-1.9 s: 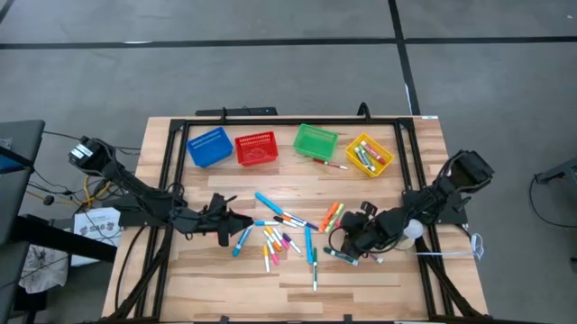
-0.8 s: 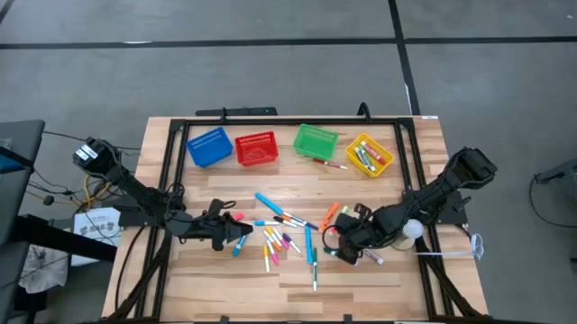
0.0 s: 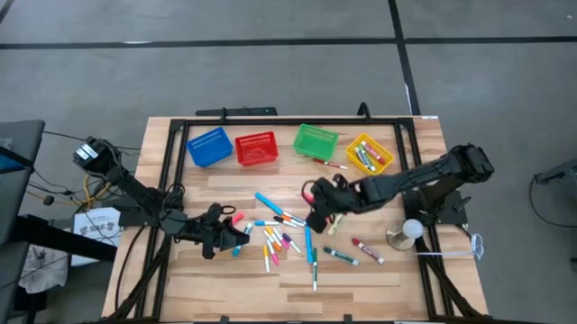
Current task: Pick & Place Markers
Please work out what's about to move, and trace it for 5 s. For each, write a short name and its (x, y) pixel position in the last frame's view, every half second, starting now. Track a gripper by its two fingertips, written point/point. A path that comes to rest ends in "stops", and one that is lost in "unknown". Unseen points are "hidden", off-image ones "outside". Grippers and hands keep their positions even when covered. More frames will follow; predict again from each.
pink highlighter: (321, 208) (325, 181) (323, 167) (322, 154) (321, 140) (318, 144) stops
robot's left gripper: (250, 240)/(249, 242) (234, 237)/(229, 240) (228, 222)/(224, 227) (234, 204)/(231, 210) (237, 192)/(235, 197) (237, 192)/(235, 198) (237, 192)/(235, 198) (237, 192)/(235, 198) (239, 195)/(237, 201) (246, 201)/(245, 207) (253, 209)/(252, 214)
robot's right gripper: (310, 203)/(312, 199) (320, 181)/(323, 179) (324, 173)/(327, 171) (316, 161)/(318, 158) (312, 141)/(314, 138) (311, 144)/(312, 141) (308, 145)/(312, 137) (308, 144)/(313, 135) (301, 180)/(303, 172) (337, 220)/(338, 211) (350, 236)/(355, 228)

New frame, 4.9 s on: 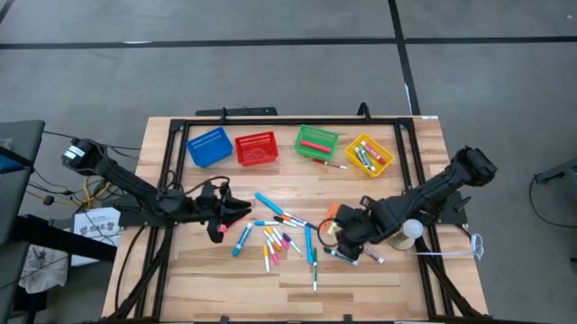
robot's left gripper: (252, 206)/(252, 211) (253, 214)/(251, 218) (253, 214)/(251, 218) (254, 223)/(252, 227) (250, 229)/(250, 234) (244, 235)/(243, 239) (231, 220)/(231, 223) (229, 224)/(230, 226) (230, 224)/(232, 228) stops
robot's right gripper: (347, 233)/(351, 225) (357, 245)/(362, 239) (360, 249)/(366, 242) (354, 246)/(362, 238) (352, 245)/(359, 237) (350, 246)/(358, 238) (346, 246)/(353, 239) (346, 246)/(353, 239) (345, 247)/(351, 240) (348, 253)/(354, 245) (363, 254)/(367, 247)

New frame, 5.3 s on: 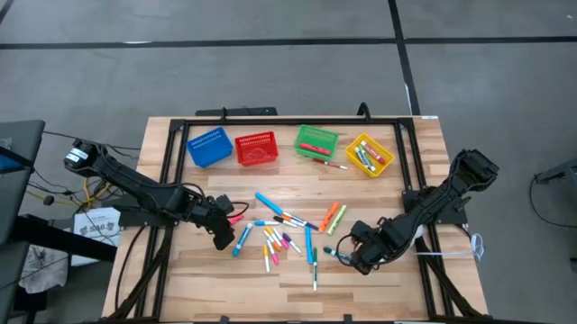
dark red dry-erase marker: (368, 251) (368, 251) (368, 248) (353, 234) (359, 204) (364, 174) (369, 151) (369, 156) stops
robot's left gripper: (230, 225)/(233, 230) (230, 224)/(233, 230) (231, 224)/(234, 229) (235, 223)/(238, 228) (236, 220)/(239, 225) (239, 214)/(243, 218) (239, 211)/(243, 215) (240, 208)/(243, 213) (250, 189)/(253, 193) (261, 183)/(262, 189) (261, 190)/(262, 197)
robot's right gripper: (364, 252)/(368, 245) (362, 255)/(367, 246) (365, 248)/(367, 244) (348, 231)/(350, 230) (342, 178)/(344, 176) (363, 148)/(366, 146) (364, 148)/(369, 144) (352, 148)/(359, 141) (332, 174)/(338, 165) (339, 197)/(344, 188) (332, 241)/(338, 234)

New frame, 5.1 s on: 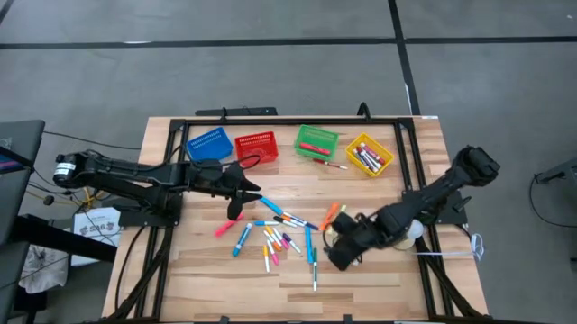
green dry-erase marker: (341, 256) hidden hidden (341, 256) hidden hidden hidden hidden hidden hidden (331, 212)
thin navy-capped marker: (301, 221) (302, 219) (303, 218) (305, 212) (307, 208) (308, 202) (309, 196) (310, 192) (311, 187) (311, 182) hidden
robot's left gripper: (261, 190)/(262, 197) (261, 191)/(262, 197) (261, 196)/(261, 203) (261, 201)/(260, 208) (260, 206)/(259, 213) stops
robot's right gripper: (333, 249)/(338, 241) (337, 261)/(342, 252) (341, 258)/(345, 250) (340, 255)/(340, 254) (341, 257)/(342, 255) (347, 253)/(355, 243) (347, 254)/(353, 245) (348, 254)/(352, 249) (349, 255)/(352, 251) (344, 246)/(346, 242) (324, 211)/(326, 207)

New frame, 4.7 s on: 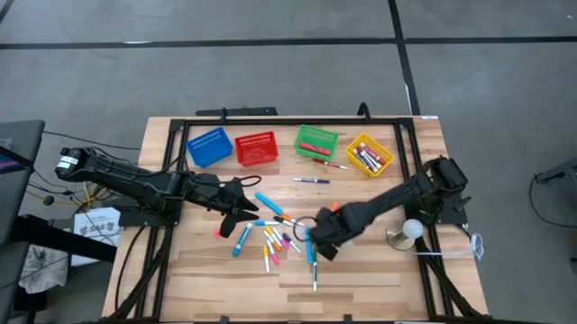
green dry-erase marker: (336, 238) (328, 195) (350, 159) (363, 147) (368, 151) (367, 157) (367, 158) hidden hidden hidden (367, 158)
thin navy-capped marker: (312, 180) hidden (312, 175) (312, 172) (312, 168) stops
robot's left gripper: (259, 211)/(258, 218) (260, 207)/(260, 213) (261, 196)/(262, 202) (261, 193)/(262, 199) (261, 193)/(262, 199) (261, 193)/(262, 199) (261, 196)/(262, 201) (261, 196)/(262, 201) (261, 199)/(262, 205) (253, 223)/(253, 228) (248, 232)/(251, 236)
robot's right gripper: (334, 235)/(337, 232) (327, 195)/(329, 191) (349, 160)/(351, 156) (366, 146)/(369, 143) (370, 158)/(373, 155) (369, 157)/(372, 153) (361, 152)/(366, 147) (339, 149)/(343, 145) (321, 189)/(324, 182) (318, 212)/(322, 206) (316, 200)/(319, 193)

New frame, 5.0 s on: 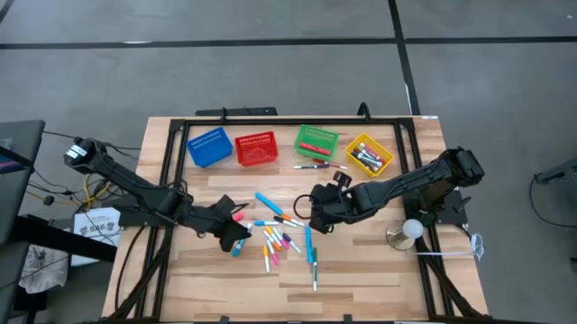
light blue dry-erase marker: (243, 239) (243, 239) (243, 239) (243, 240) (252, 244) (257, 247) stops
robot's left gripper: (248, 232)/(251, 236) (254, 246)/(257, 249) (245, 251)/(249, 254) (242, 240)/(247, 243) (241, 239)/(247, 242) (246, 240)/(251, 243) (251, 242)/(256, 245) (255, 242)/(260, 245) stops
robot's right gripper: (316, 200)/(319, 193) (317, 199)/(319, 192) (317, 202)/(319, 195) (317, 204)/(319, 197) (316, 204)/(319, 197) (315, 205)/(317, 197) (315, 205)/(317, 197) (315, 208)/(317, 200) (315, 211)/(317, 204) stops

